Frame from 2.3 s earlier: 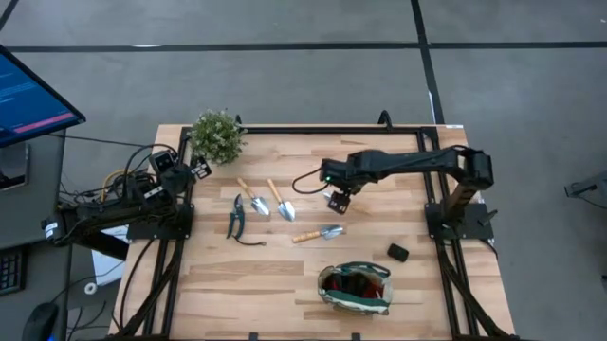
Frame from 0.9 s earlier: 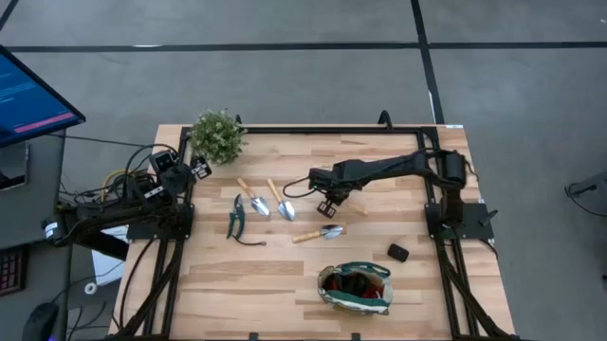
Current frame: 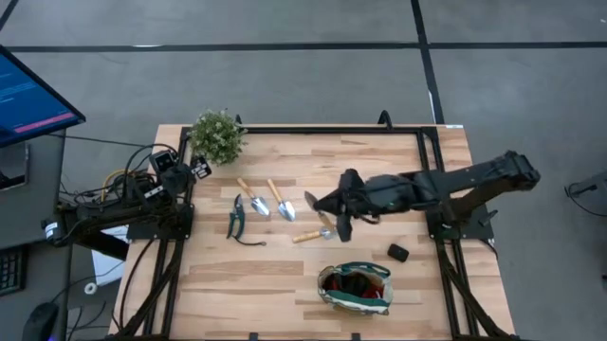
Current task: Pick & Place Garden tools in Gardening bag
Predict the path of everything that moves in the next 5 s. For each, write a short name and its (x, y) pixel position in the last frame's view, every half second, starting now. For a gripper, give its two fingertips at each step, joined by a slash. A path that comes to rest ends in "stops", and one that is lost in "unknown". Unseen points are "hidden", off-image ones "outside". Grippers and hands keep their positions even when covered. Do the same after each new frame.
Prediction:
wooden-handled pointed trowel: (320, 211) (327, 267) (330, 297) (323, 295) (320, 293) (320, 290) (323, 288) (329, 287) (334, 286) stops
green and beige gardening bag: (355, 288) (355, 288) (355, 288) (355, 288) (355, 287) (355, 287) (356, 285) (360, 284) (363, 282) stops
left gripper: (193, 184)/(193, 184) (193, 184)/(193, 184) (193, 184)/(193, 184) (202, 182)/(202, 182) (203, 183)/(203, 183) (201, 184)/(201, 184) (196, 186)/(196, 186) (187, 188)/(187, 188) (178, 190)/(178, 190) (173, 191)/(173, 191) (173, 191)/(173, 191)
right gripper: (314, 208)/(315, 205) (324, 261)/(324, 258) (324, 304)/(325, 300) (314, 301)/(315, 297) (310, 297)/(311, 293) (309, 294)/(310, 290) (312, 291)/(313, 287) (321, 288)/(322, 284) (329, 286)/(330, 282) (334, 286)/(335, 282) (334, 291)/(335, 287)

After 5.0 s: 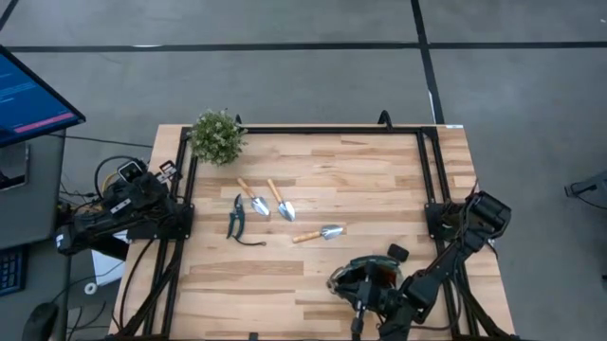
wooden-handled narrow trowel: (320, 234) (320, 234) (320, 234) (320, 234) (320, 234) (320, 234) (320, 234) (320, 232) (318, 225) (315, 218) (315, 217)
right gripper: (334, 291)/(335, 287) (334, 296)/(340, 281) (341, 229)/(348, 215) (318, 190)/(326, 178) (317, 210)/(321, 192) (324, 232)/(324, 213) (328, 238)/(328, 223) (330, 233)/(330, 224) (328, 216)/(329, 209) (321, 199)/(327, 190) (311, 212)/(322, 199)

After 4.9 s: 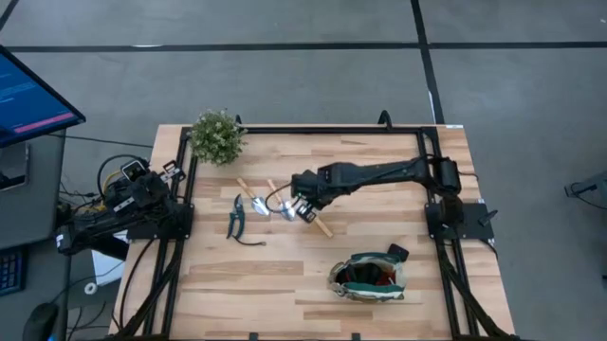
left gripper: (174, 191)/(174, 191) (174, 191)/(174, 191) (175, 191)/(175, 191) (186, 188)/(186, 188) (196, 186)/(196, 186) (196, 186)/(196, 186) (208, 186)/(208, 186) (220, 186)/(220, 186) (232, 186)/(232, 186) (236, 203)/(236, 204) (240, 187)/(240, 188)
right gripper: (311, 210)/(322, 198) (311, 217)/(322, 204) (310, 221)/(322, 209) stops

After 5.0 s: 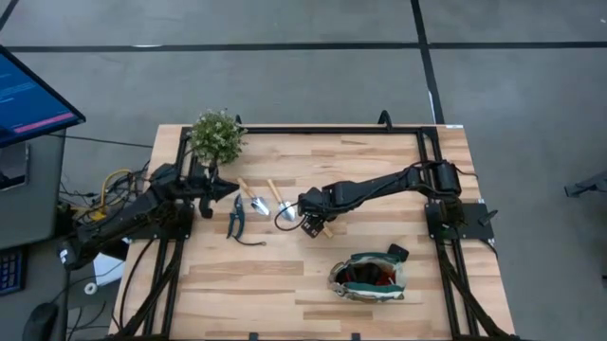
wooden-handled narrow trowel: (315, 217) (315, 217) (315, 217) (315, 217) (316, 217) (318, 215) (312, 197) (353, 217) (379, 236) (400, 257) (420, 278)
left gripper: (240, 187)/(240, 188) (239, 186)/(239, 187) (238, 200)/(238, 201) (237, 215)/(237, 216) (237, 215)/(237, 216) (237, 215)/(237, 216) (237, 215)/(237, 216) (238, 215)/(238, 216) (240, 216)/(240, 217) (243, 218)/(243, 219) (247, 220)/(247, 221)
right gripper: (312, 222)/(323, 209) (311, 222)/(323, 209) (310, 221)/(322, 209) (309, 220)/(321, 208) (311, 218)/(318, 211) (314, 215)/(318, 211) (309, 198)/(312, 194) (348, 221)/(349, 218) (376, 240)/(376, 237) (397, 260)/(397, 257) (417, 280)/(417, 277)

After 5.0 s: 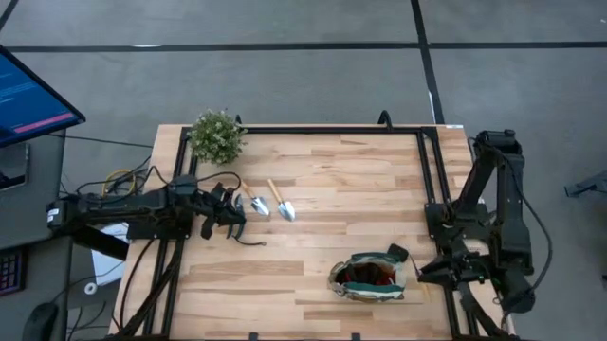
wooden-handled narrow trowel: (420, 278) (404, 255) (387, 266) (369, 286) (351, 298) (353, 302) (359, 311) (363, 308) (374, 302) (367, 289) (364, 288)
left gripper: (247, 220)/(247, 221) (232, 212)/(232, 213) stops
right gripper: (417, 280)/(417, 277) (401, 264)/(401, 260) (383, 274)/(384, 270) (364, 291)/(367, 288) (340, 300)/(342, 297) (339, 302)/(345, 297) (349, 315)/(353, 307) (357, 310)/(358, 305) (370, 308)/(370, 301) (365, 294)/(365, 285) (360, 290)/(363, 285)

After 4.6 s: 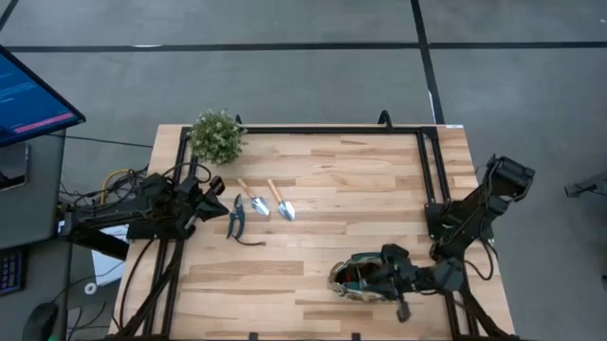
wooden-handled narrow trowel: (363, 285) (364, 289) (356, 295) (354, 295) (357, 297) (358, 294) (356, 291) (358, 293) stops
right gripper: (361, 289)/(362, 280) (359, 291)/(363, 286) (347, 296)/(351, 294) (346, 296)/(350, 293) (350, 299)/(353, 296) (350, 295)/(354, 292) (348, 292)/(353, 288) (351, 296)/(355, 292) (354, 306)/(361, 295) (347, 316)/(354, 296) (329, 317)/(328, 298)

